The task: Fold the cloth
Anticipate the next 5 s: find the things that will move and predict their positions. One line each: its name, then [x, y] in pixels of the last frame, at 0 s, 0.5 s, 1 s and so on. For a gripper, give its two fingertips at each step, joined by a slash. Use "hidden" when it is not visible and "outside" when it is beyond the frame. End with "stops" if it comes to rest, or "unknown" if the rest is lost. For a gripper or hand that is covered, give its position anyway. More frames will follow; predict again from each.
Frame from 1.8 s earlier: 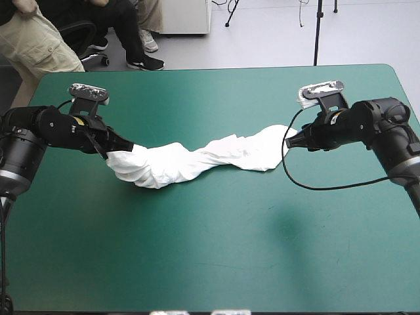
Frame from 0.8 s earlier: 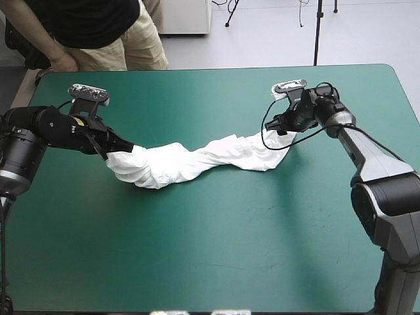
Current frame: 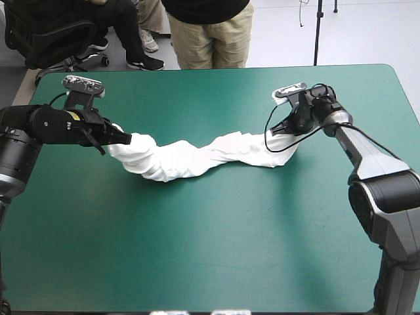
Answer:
white cloth: [198, 153] [213, 114] [227, 108] [211, 170] [218, 185] [218, 172] [220, 172] stops
left gripper: [119, 134]/[116, 131] [67, 80]/[65, 76] [25, 53]/[24, 47] [40, 134]/[39, 128] [100, 161]/[98, 157] [125, 147]/[123, 144] [124, 154]/[124, 142] [128, 166]/[129, 147] [144, 185]/[140, 172] [142, 184]/[140, 179] [142, 183]/[140, 180]
right gripper: [287, 129]/[285, 126] [358, 92]/[358, 86] outside [378, 159]/[379, 154] [330, 161]/[330, 156] [303, 142]/[304, 139] [316, 141]/[314, 127] [327, 141]/[322, 119] [329, 146]/[324, 123] [323, 154]/[319, 133] [317, 171]/[315, 158]

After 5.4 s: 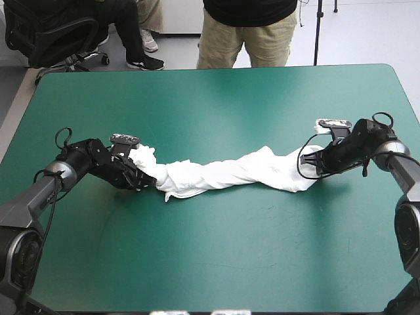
white cloth: [223, 171] [226, 164] [214, 132] [191, 148] [235, 166] [232, 158] [229, 152] stops
left gripper: [142, 183]/[140, 180] [124, 144]/[122, 140] [83, 84]/[81, 78] [45, 57]/[43, 51] [131, 143]/[129, 139] [140, 126]/[138, 122] [147, 132]/[153, 115] [137, 132]/[141, 114] [144, 166]/[144, 150] [144, 161]/[145, 150] [145, 162]/[144, 157]
right gripper: [316, 163]/[316, 160] [329, 129]/[329, 125] [358, 92]/[359, 86] [377, 100]/[379, 93] [336, 158]/[337, 154] [332, 138]/[332, 134] [327, 147]/[325, 129] [333, 137]/[331, 114] [337, 142]/[332, 121] [339, 146]/[334, 124] [336, 159]/[331, 139]

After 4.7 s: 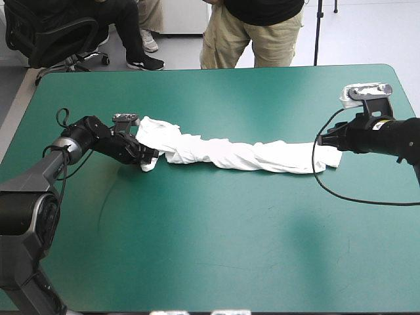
white cloth: [230, 152] [230, 154] [230, 154] [230, 153] [230, 154] [219, 151] [210, 126] [216, 174] [229, 180] [235, 177] [236, 177]
left gripper: [145, 159]/[144, 152] [144, 163]/[144, 160] [144, 163]/[144, 160] [144, 163]/[144, 160] [137, 159]/[135, 156] [102, 133]/[101, 129] [14, 70]/[13, 64] [73, 95]/[71, 90] [143, 114]/[141, 111] [151, 121]/[156, 109] [152, 157]/[162, 140]
right gripper: [341, 149]/[335, 126] [333, 166]/[329, 147] [328, 165]/[326, 152] [328, 157]/[327, 153] [330, 149]/[330, 146] [358, 123]/[359, 119] outside [356, 146]/[357, 140] [336, 136]/[337, 132] [329, 126]/[328, 109] [342, 127]/[339, 103]

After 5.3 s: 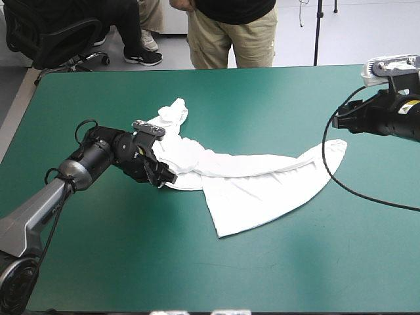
white cloth: [236, 177] [236, 177] [236, 177] [236, 177] [236, 177] [238, 176] [239, 159] [197, 130] [178, 151] [188, 165] [200, 167]
left gripper: [156, 186]/[167, 167] [162, 187]/[171, 173] [165, 180]/[166, 177] [165, 180]/[166, 177] [165, 180]/[166, 177] [161, 178]/[162, 175] [134, 154]/[134, 150] outside outside outside outside
right gripper: [352, 130]/[348, 104] [348, 135]/[345, 110] [350, 147]/[346, 123] [342, 157]/[339, 138] [334, 158]/[333, 146] [333, 144]/[332, 141] [350, 117]/[350, 113] outside outside outside outside

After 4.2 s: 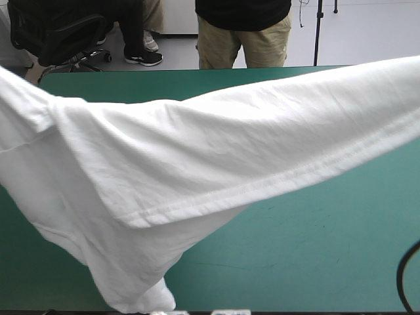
white cloth: [180, 164] [193, 166] [205, 168] [217, 169] stops
left gripper: outside outside outside [153, 111]/[166, 95] [138, 190]/[147, 169] [143, 234]/[151, 214] [153, 234]/[158, 221] [163, 234]/[165, 228] [167, 234]/[168, 230] stops
right gripper: outside outside outside [347, 106]/[346, 84] [359, 126]/[357, 99] [352, 142]/[350, 115] [352, 143]/[350, 116] [351, 144]/[349, 117] [341, 140]/[339, 117] [332, 141]/[329, 122] [331, 142]/[330, 129]

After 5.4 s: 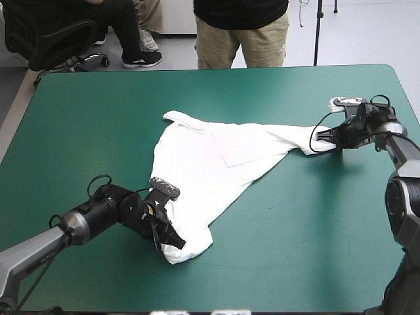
white cloth: [219, 170] [194, 137] [174, 120] [187, 160] [226, 157] [225, 154] [225, 151] stops
left gripper: [167, 234]/[168, 230] outside outside [36, 95]/[35, 88] [141, 120]/[142, 115] [145, 128]/[152, 118] [150, 135]/[162, 120] [169, 185]/[181, 169] [182, 205]/[195, 193] [188, 200]/[198, 193] [192, 198]/[194, 195]
right gripper: [333, 138]/[333, 135] [354, 89]/[355, 84] [373, 60]/[375, 53] [370, 113]/[372, 107] [344, 127]/[345, 121] [348, 116]/[348, 103] [351, 106]/[352, 84] [361, 106]/[361, 80] [363, 107]/[362, 81] [358, 115]/[358, 91] [351, 129]/[351, 110]

